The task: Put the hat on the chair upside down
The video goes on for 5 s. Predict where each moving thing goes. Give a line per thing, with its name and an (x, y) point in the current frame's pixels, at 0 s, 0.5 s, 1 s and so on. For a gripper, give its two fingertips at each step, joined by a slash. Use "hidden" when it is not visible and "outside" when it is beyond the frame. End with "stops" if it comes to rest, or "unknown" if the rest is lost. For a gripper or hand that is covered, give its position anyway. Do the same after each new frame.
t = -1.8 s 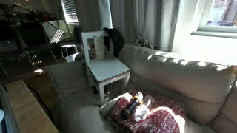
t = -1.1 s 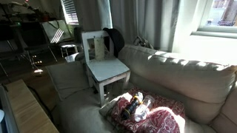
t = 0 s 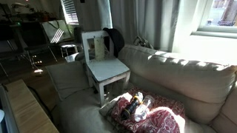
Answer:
black hat: (114, 41) (114, 41) (114, 41) (114, 41) (114, 41) (114, 41) (115, 41) (115, 40) (117, 37) (126, 34) (131, 39)
gripper: (84, 3)/(83, 1) (93, 7)/(96, 4) (101, 17)/(106, 14) (103, 22)/(108, 19) (103, 23)/(108, 19) (104, 28)/(110, 24) (108, 33)/(111, 30) (112, 32)/(112, 31) (117, 26)/(117, 26) (127, 22)/(127, 22) (137, 25)/(137, 25)

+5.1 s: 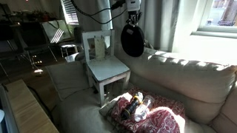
black hat: (133, 40) (126, 49) (119, 53) (114, 61) stops
gripper: (134, 29)/(135, 29) (122, 44)/(122, 43) (108, 51)/(108, 51) (100, 55)/(102, 55) (100, 54)/(106, 52) (107, 50)/(117, 47) (108, 54)/(119, 52) (106, 63)/(118, 64) (101, 69)/(112, 67) (100, 71)/(110, 68) (101, 71)/(111, 67)

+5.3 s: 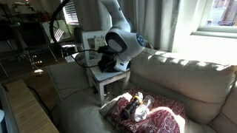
black hat: (114, 61) (114, 61) (114, 61) (115, 60) (117, 57) (117, 52) (117, 55) (120, 62) (119, 62) (115, 61) (111, 58)
gripper: (102, 72)/(111, 68) (104, 73)/(111, 69) (107, 73)/(113, 68) (110, 71)/(111, 71) (112, 67)/(112, 66) (111, 54)/(111, 54) (114, 46)/(114, 46) (114, 48)/(113, 48) (113, 48)/(113, 48) (109, 47)/(109, 47) (99, 48)/(99, 48)

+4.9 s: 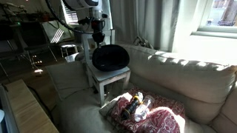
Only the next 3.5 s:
gripper: (100, 48)/(100, 48) (97, 50)/(96, 50) (97, 50)/(96, 50) (100, 49)/(94, 48) (107, 45)/(97, 43) (115, 31)/(103, 30) (111, 7)/(98, 4) outside

